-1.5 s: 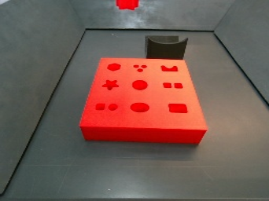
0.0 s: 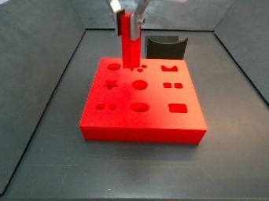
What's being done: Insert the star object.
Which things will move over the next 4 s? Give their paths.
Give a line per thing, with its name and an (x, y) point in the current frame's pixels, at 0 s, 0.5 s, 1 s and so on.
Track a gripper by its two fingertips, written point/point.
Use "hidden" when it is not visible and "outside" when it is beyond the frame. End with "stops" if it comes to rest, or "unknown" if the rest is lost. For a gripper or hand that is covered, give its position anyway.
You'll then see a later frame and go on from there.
red star peg: (131, 41) (123, 51) (110, 57) (106, 63) (109, 65) (110, 71) (110, 77) (110, 81) (107, 83)
robot gripper: (119, 35)/(134, 39) (111, 45)/(124, 50) (98, 50)/(109, 57) (95, 57)/(107, 63) (98, 59)/(111, 66) (99, 65)/(111, 71) (100, 72)/(111, 78) (100, 76)/(111, 83) (97, 79)/(108, 86)

